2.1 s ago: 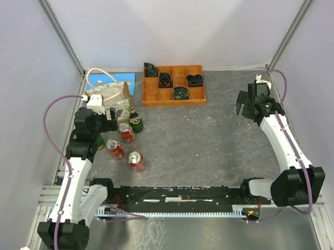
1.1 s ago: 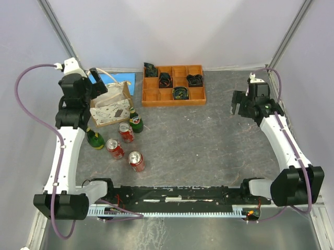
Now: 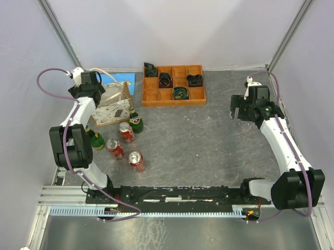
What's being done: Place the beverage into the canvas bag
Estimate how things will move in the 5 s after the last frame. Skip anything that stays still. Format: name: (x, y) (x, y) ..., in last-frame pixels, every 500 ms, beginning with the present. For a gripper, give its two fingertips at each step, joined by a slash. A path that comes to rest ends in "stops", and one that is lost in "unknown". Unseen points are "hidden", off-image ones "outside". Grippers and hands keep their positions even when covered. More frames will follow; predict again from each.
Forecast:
canvas bag: (111, 103) (115, 102) (136, 66) (191, 82) (203, 91) (204, 96) (204, 101) (205, 122) (195, 136) (187, 140) (180, 142)
robot's left gripper: (82, 100)/(96, 91) (96, 100)/(96, 100) (113, 43)/(113, 43) (194, 61)/(194, 61) (203, 70)/(203, 70) (204, 74)/(204, 74) (201, 77)/(206, 80) (150, 54)/(167, 57) (129, 74)/(146, 74) (129, 78)/(146, 78) (129, 82)/(146, 82)
robot's right gripper: (231, 115)/(249, 116) (231, 116)/(249, 117) (227, 107)/(244, 108) (241, 71)/(260, 71) (224, 102)/(241, 101) (212, 92)/(230, 89) (218, 97)/(218, 97) (220, 121)/(220, 121) (209, 137)/(209, 137) (198, 140)/(198, 140) (190, 144)/(190, 144)

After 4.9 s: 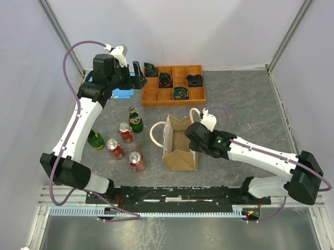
red soda can: (126, 132) (126, 132) (126, 132) (126, 132) (126, 132) (126, 132) (126, 132) (126, 133) (127, 133) (125, 136) (130, 112)
robot's left gripper: (129, 81)/(146, 81) (129, 84)/(146, 84) (126, 87)/(143, 89) (123, 96)/(138, 99) (126, 101)/(141, 107) (118, 107)/(134, 113) (118, 121)/(133, 129) (120, 123)/(134, 132) (120, 128)/(131, 134) (119, 130)/(129, 137) (117, 104)/(129, 111)
robot's right gripper: (191, 144)/(192, 144) (185, 145)/(197, 147) (188, 128)/(207, 132) (214, 114)/(235, 119) (211, 122)/(232, 127) (212, 125)/(232, 130) (211, 126)/(231, 130) (212, 127)/(232, 132) (212, 127)/(232, 132) stops

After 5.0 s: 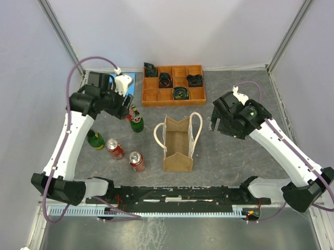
red soda can: (127, 113) (163, 108) (177, 118) (182, 129) (184, 131) stops
robot's left gripper: (117, 106)/(128, 113) (148, 85)/(157, 97) (170, 115)/(176, 128) (176, 120)/(182, 132) (178, 123)/(185, 133) (178, 124)/(186, 134) (179, 125)/(187, 136) (175, 117)/(187, 131) (136, 110)/(148, 127) (130, 145)/(138, 161) (132, 150)/(139, 165)
robot's right gripper: (213, 129)/(233, 134) (213, 128)/(233, 134) (217, 128)/(237, 135) (221, 130)/(241, 137) (223, 132)/(243, 139) (224, 133)/(244, 141) (225, 135)/(246, 142) (225, 135)/(245, 142) (223, 135)/(243, 142) (221, 135)/(241, 141) (221, 135)/(241, 142)

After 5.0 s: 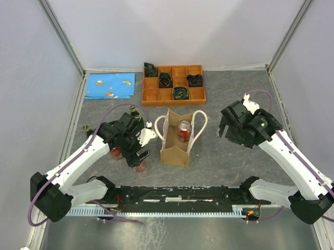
red soda can: (136, 161) (137, 161) (137, 150) (142, 111) (163, 110) (173, 126) (173, 132) stops
robot's left gripper: (131, 149)/(139, 165) (134, 154)/(139, 165) (133, 145)/(139, 157) (126, 111)/(135, 124) (161, 91)/(170, 103) (171, 116)/(177, 128) (169, 126)/(174, 137) (169, 126)/(175, 136) (168, 127)/(175, 137) (168, 126)/(175, 137) (166, 123)/(175, 137)

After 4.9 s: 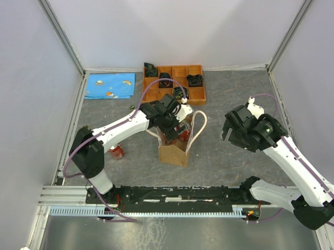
red soda can: (115, 149) (115, 149) (114, 149) (113, 149) (113, 148) (114, 151) (113, 152) (112, 142) (112, 107) (159, 101) (175, 124)
robot's left gripper: (165, 124)/(175, 138) (165, 110)/(177, 123) (114, 109)/(130, 117) (108, 141)/(122, 151) (105, 138)/(119, 148) (108, 136)/(122, 146) (108, 145)/(121, 155) (110, 148)/(119, 155) (101, 100)/(113, 108) (148, 91)/(158, 100) (169, 122)/(176, 132)
robot's right gripper: (224, 137)/(243, 145) (223, 137)/(243, 145) (221, 137)/(241, 144) (219, 136)/(238, 143) (219, 136)/(238, 143) (217, 136)/(237, 143) (217, 136)/(236, 143) (217, 136)/(236, 143) (216, 136)/(235, 143) (216, 136)/(235, 143) (220, 140)/(240, 147)

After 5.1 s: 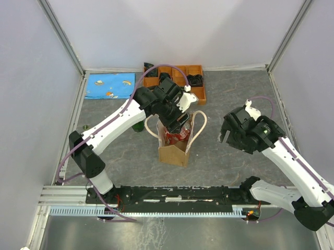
red soda can: (178, 131) (182, 136) (183, 138) (183, 140) stops
robot's left gripper: (172, 122)/(179, 132) (176, 128)/(183, 138) (178, 129)/(185, 140) (180, 133)/(186, 144) (180, 135)/(186, 145) (181, 134)/(190, 149) (182, 128)/(191, 143) (141, 82)/(158, 91) (126, 94)/(140, 98) (127, 105)/(137, 108) (129, 110)/(137, 113)

